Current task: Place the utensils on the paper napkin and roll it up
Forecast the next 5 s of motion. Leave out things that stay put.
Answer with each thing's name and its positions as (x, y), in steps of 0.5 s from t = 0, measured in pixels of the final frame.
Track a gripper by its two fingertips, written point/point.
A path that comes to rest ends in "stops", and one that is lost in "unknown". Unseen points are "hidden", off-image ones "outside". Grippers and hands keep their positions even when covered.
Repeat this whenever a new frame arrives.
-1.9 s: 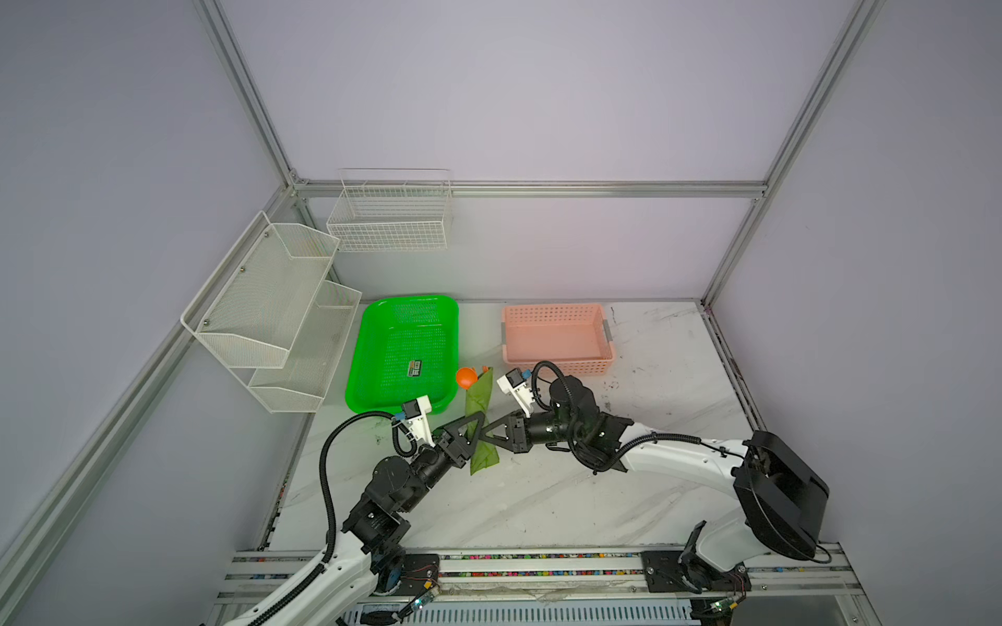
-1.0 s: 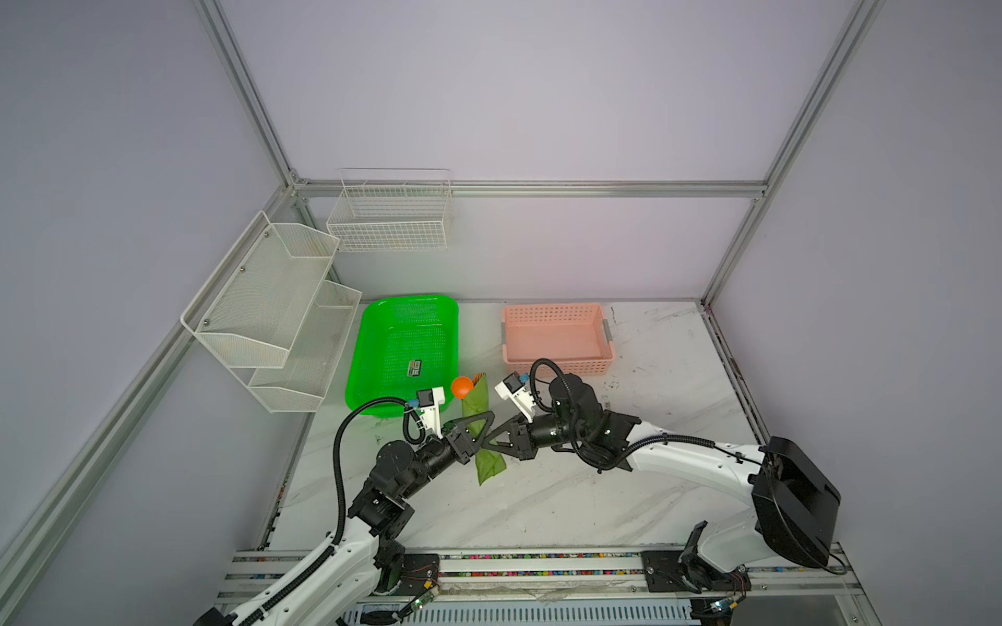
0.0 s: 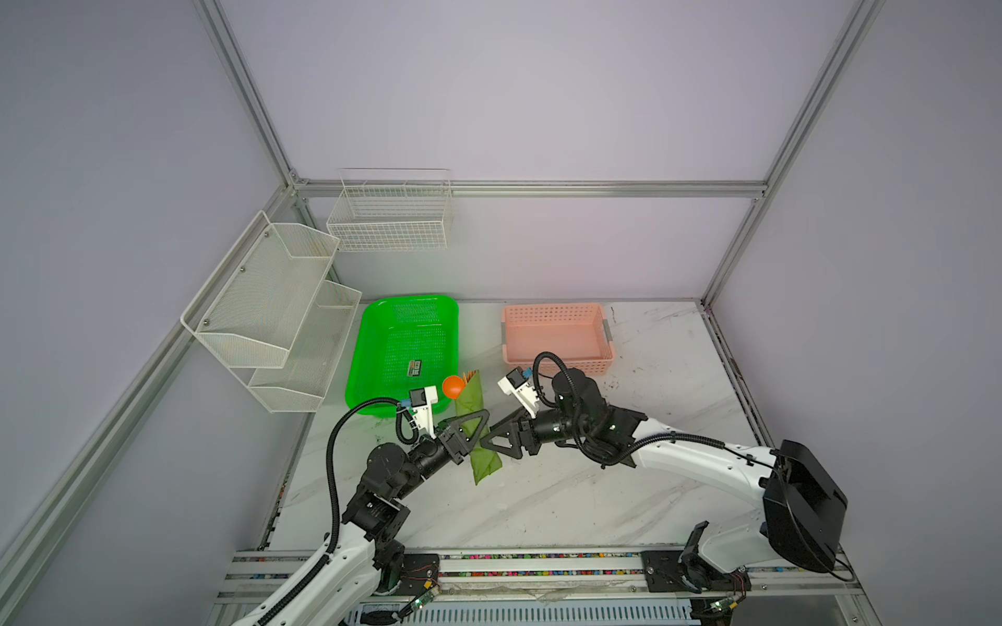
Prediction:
robot's right gripper: (483, 441)/(492, 430) (498, 427)/(509, 412) (482, 442)/(489, 433) (471, 446)/(474, 440) (467, 447)/(468, 444) (466, 457)/(466, 455) (468, 463)/(469, 458) (471, 465)/(472, 460) (474, 461)/(475, 455) (477, 437)/(478, 430) (473, 448)/(475, 442)

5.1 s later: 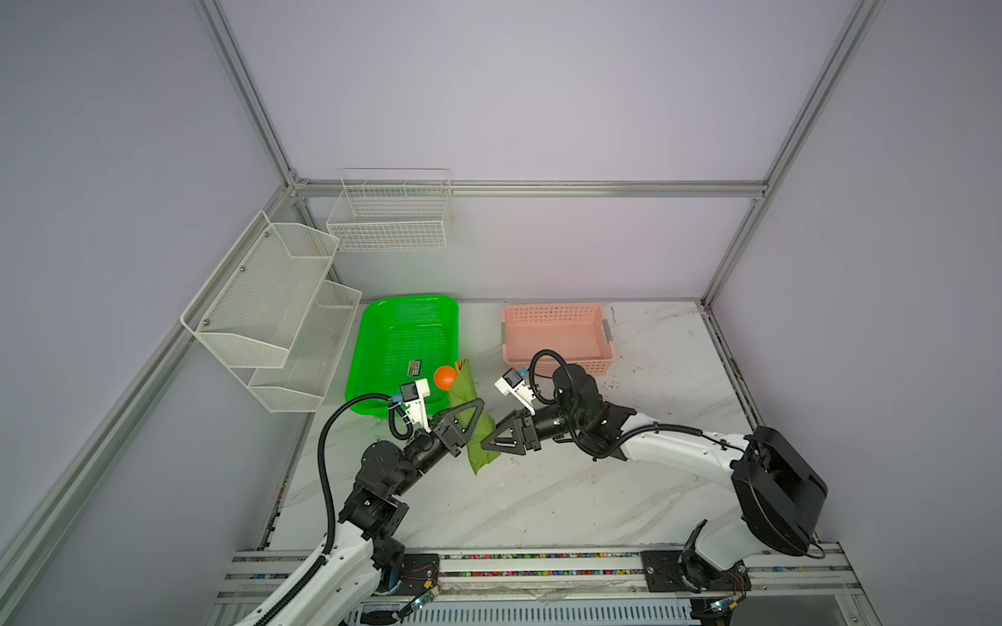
robot's right gripper: (484, 443)/(487, 437) (498, 415)/(506, 402) (476, 431)/(486, 418) (473, 433)/(480, 423) (474, 430)/(480, 424) (471, 430)/(473, 427) (472, 432)/(473, 430) (470, 441)/(471, 439) (470, 443)/(470, 441) (470, 445)/(471, 443) (481, 440)/(485, 430)

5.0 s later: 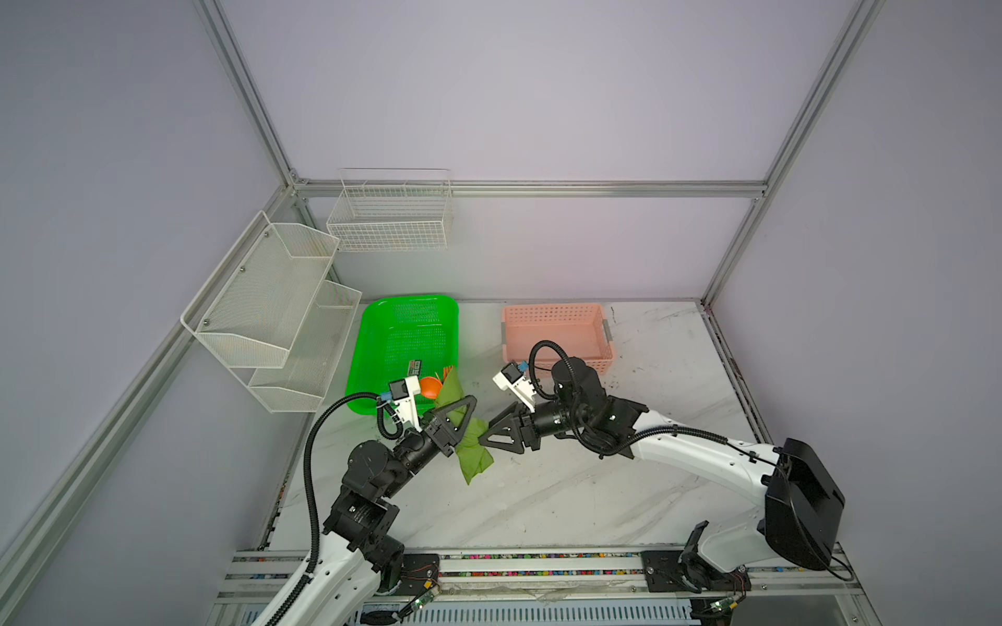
robot's right gripper: (481, 440)/(485, 430) (482, 442)/(483, 434) (484, 435)/(486, 429) (485, 432)/(485, 426) (483, 433)/(483, 432) (484, 425)/(484, 424) (485, 422)/(485, 422) (484, 424)/(484, 424) (487, 417)/(487, 417) (486, 417)/(486, 417) (494, 413)/(500, 409)

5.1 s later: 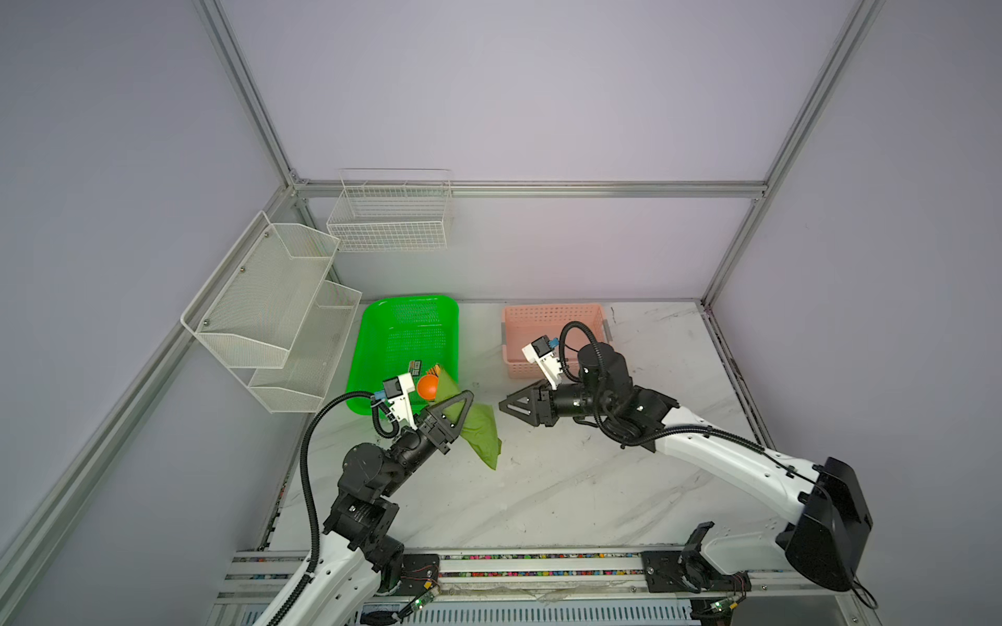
orange plastic spoon: (448, 412) (448, 411) (449, 410) (450, 411) (450, 411) (451, 412) (452, 418) (460, 406) (462, 403) stops
robot's left gripper: (470, 393)/(471, 393) (470, 393)/(472, 393) (471, 393)/(472, 393) (472, 394)/(474, 394) (473, 394)/(474, 394) (472, 393)/(473, 394) (465, 396)/(473, 398) (475, 407)/(480, 409) stops
robot's right gripper: (502, 403)/(509, 397) (489, 418)/(501, 400) (475, 438)/(487, 418) (468, 436)/(479, 419) (465, 440)/(471, 428) (464, 436)/(466, 431) (465, 442)/(466, 438) (469, 432)/(470, 429) (469, 429)/(470, 426) (475, 430)/(476, 427) (476, 441)/(480, 429)

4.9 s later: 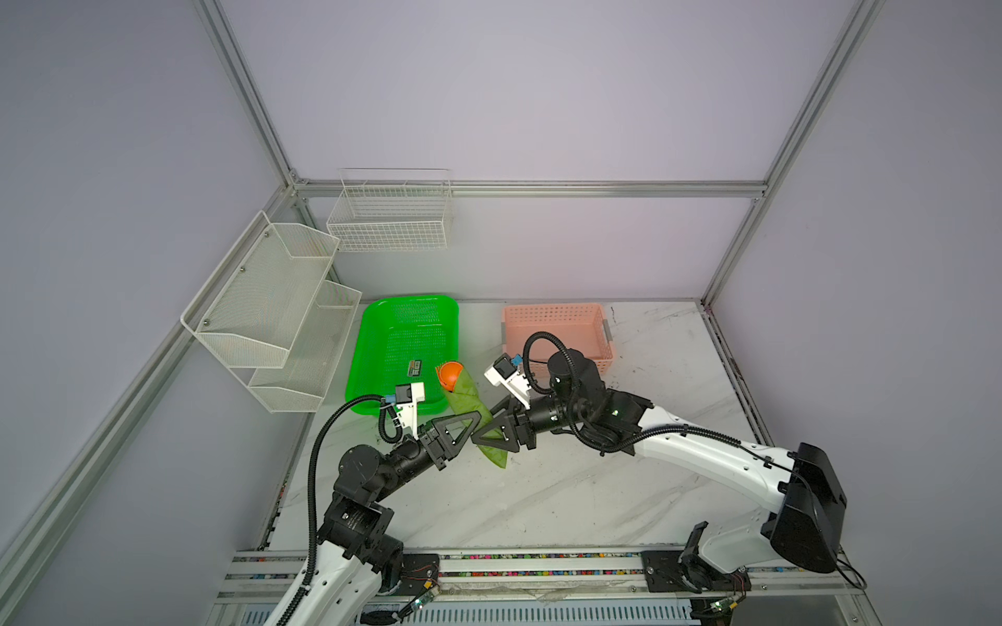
green paper napkin: (478, 418) (478, 419) (479, 419) (475, 418) (474, 416) (476, 416) (478, 415) (478, 414) (478, 413) (475, 403) (454, 348)
orange plastic spoon: (468, 402) (469, 403) (470, 404) (467, 403) (467, 401) (469, 401) (473, 401) (474, 400) (474, 399) (472, 387) (451, 333)
orange plastic fork: (465, 404) (465, 405) (465, 407) (462, 406) (460, 404) (462, 404) (463, 404) (464, 403) (465, 402) (463, 390) (444, 335)
orange plastic knife: (467, 402) (467, 404) (468, 405) (466, 404) (464, 402) (465, 402) (467, 402) (467, 401) (468, 400) (466, 389) (447, 334)
robot's left gripper: (479, 414)/(479, 414) (480, 414)/(481, 415) (476, 410)/(481, 413) (479, 412)/(481, 415) (479, 414)/(480, 415) (484, 413)/(485, 414) (483, 415)/(484, 415) (484, 415)/(485, 415) (484, 413)/(485, 413) (482, 407)/(483, 407) (462, 345)/(463, 345)
robot's right gripper: (473, 438)/(477, 426) (482, 440)/(483, 437) (481, 442)/(482, 439) (476, 441)/(477, 439) (476, 439)/(476, 436) (478, 447)/(480, 439) (477, 450)/(478, 442) (479, 454)/(479, 452) (484, 463)/(485, 458) (485, 465)/(488, 453) (526, 425)/(533, 414)

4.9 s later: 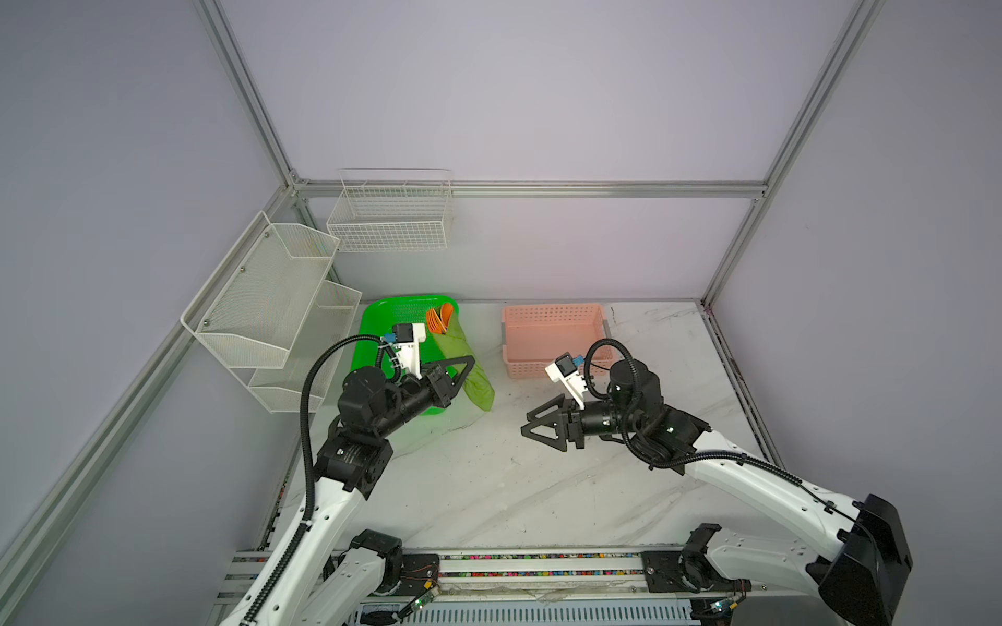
green paper napkin: (465, 362) (422, 313) (424, 338) (439, 360) (443, 365) (440, 364) (431, 362) stops
orange plastic spoon: (462, 346) (419, 298) (423, 325) (439, 349) (443, 354) (442, 354) (436, 353) stops
orange plastic fork: (454, 349) (414, 300) (420, 326) (436, 351) (440, 355) (439, 354) (434, 353) stops
orange plastic knife: (457, 347) (416, 300) (422, 326) (438, 351) (441, 355) (440, 354) (434, 353) stops
robot's left gripper: (469, 357)/(471, 357) (415, 306)/(417, 305) (425, 339)/(427, 339) (447, 365)/(448, 365) (448, 366)/(450, 365) (439, 364)/(452, 360) (430, 362)/(446, 357) (415, 361)/(440, 352) (407, 355)/(430, 347) (405, 355)/(426, 347) (403, 358)/(421, 352)
robot's right gripper: (523, 430)/(528, 418) (525, 421)/(534, 411) (522, 419)/(532, 411) (521, 412)/(530, 405) (518, 406)/(527, 399) (516, 403)/(523, 397) (516, 404)/(522, 399) (514, 399)/(521, 394) stops

